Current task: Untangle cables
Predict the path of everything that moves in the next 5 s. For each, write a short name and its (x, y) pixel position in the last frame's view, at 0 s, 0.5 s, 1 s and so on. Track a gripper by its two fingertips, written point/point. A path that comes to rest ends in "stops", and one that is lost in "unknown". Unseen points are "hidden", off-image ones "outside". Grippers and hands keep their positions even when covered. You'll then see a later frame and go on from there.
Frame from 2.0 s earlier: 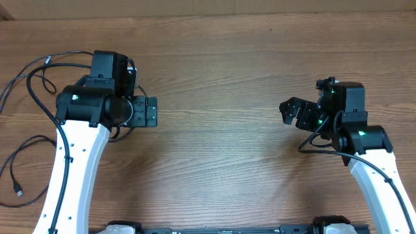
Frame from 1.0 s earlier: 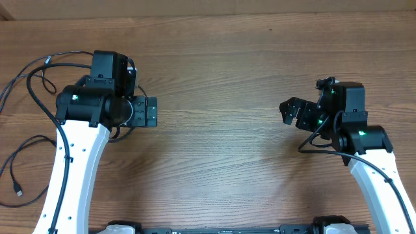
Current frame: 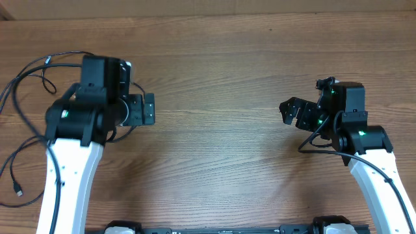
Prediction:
robot's left gripper: (112, 107)/(150, 106) (108, 106)/(147, 104) (123, 115)/(159, 117) (126, 125)/(161, 131) (127, 128)/(160, 135) (124, 137)/(156, 137) (121, 137)/(154, 137) stops

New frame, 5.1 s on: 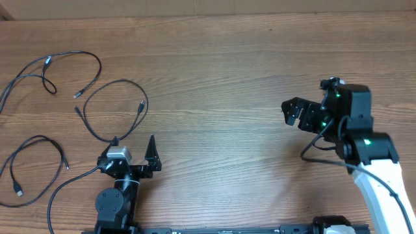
robot's right gripper: (285, 105)/(314, 112) (294, 90)/(325, 91) (291, 109)/(322, 102) (289, 125)/(320, 116) (291, 132)/(322, 123) (294, 133)/(326, 127) (297, 133)/(332, 128) (301, 132)/(336, 129) stops

